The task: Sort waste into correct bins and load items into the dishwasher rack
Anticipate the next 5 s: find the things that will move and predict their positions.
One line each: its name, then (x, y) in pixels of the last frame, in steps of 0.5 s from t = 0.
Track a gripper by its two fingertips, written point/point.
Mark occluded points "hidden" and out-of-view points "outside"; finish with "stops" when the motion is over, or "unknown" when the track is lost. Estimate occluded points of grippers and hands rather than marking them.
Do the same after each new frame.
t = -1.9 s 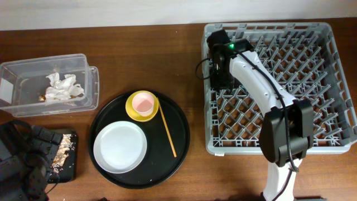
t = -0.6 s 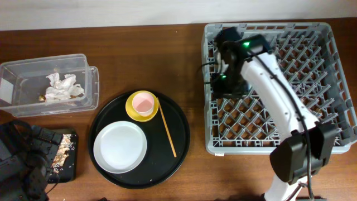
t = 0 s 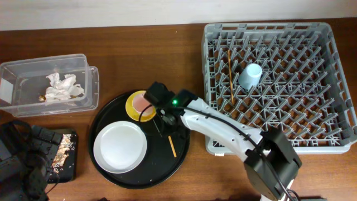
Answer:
wooden chopstick: (167, 127) (165, 128) (166, 119) (168, 110) (169, 106) (187, 81) (204, 62) (213, 63) (222, 64) stops
pink cup: (143, 103) (143, 103) (141, 104) (140, 104) (139, 104) (139, 104) hidden hidden hidden hidden (233, 58)
robot's right gripper: (163, 129)/(172, 125) (162, 140)/(167, 138) (177, 115)/(177, 115) (179, 86)/(192, 88) (164, 105)/(172, 110) (168, 106)/(168, 106) (234, 65)/(238, 65) (175, 82)/(182, 79) (129, 112)/(138, 105) (150, 89)/(150, 89) (243, 37)/(243, 37)

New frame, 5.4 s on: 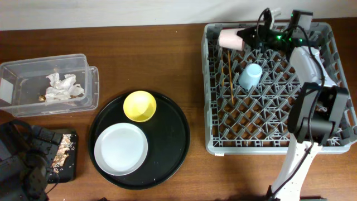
pink cup: (231, 39) (244, 38) (248, 54) stops
yellow bowl: (139, 106) (139, 106) (139, 106) (140, 108) (171, 104) (247, 90) (238, 96) (240, 102) (245, 110) stops
robot's right gripper: (238, 33)/(238, 33) (253, 42)/(253, 44) (253, 43)/(258, 45) (121, 120)/(129, 113) (131, 116)/(131, 116) (235, 73)/(235, 73) (242, 87)/(242, 87) (248, 90)/(248, 91) (283, 89)/(285, 91) (245, 105)/(246, 105) (242, 101)/(247, 102)

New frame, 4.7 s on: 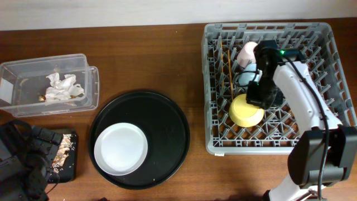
white plate: (121, 149) (121, 149) (120, 150) (119, 150) (146, 125) (213, 60) hidden hidden (219, 44) stops
robot's right gripper: (260, 107)/(260, 107) (170, 112)/(189, 105) (139, 135)/(153, 130) (139, 145)/(146, 142) (149, 137)/(149, 137) (253, 48)/(253, 48) (238, 45)/(239, 45) (217, 90)/(253, 88) (231, 121)/(269, 119) (266, 132)/(300, 130) (237, 125)/(263, 118)

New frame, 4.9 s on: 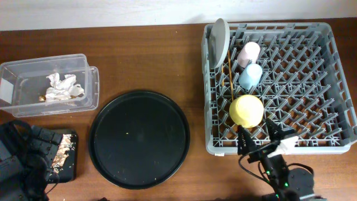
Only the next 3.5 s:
robot's left gripper: (29, 170)/(45, 133) (29, 170)/(45, 133) (29, 170)/(45, 133) (47, 165)/(67, 134) (82, 140)/(105, 127) (74, 130)/(104, 123) (86, 129)/(116, 126) (86, 129)/(116, 126)
robot's right gripper: (240, 126)/(266, 119) (245, 123)/(273, 120) (249, 122)/(277, 120) stops

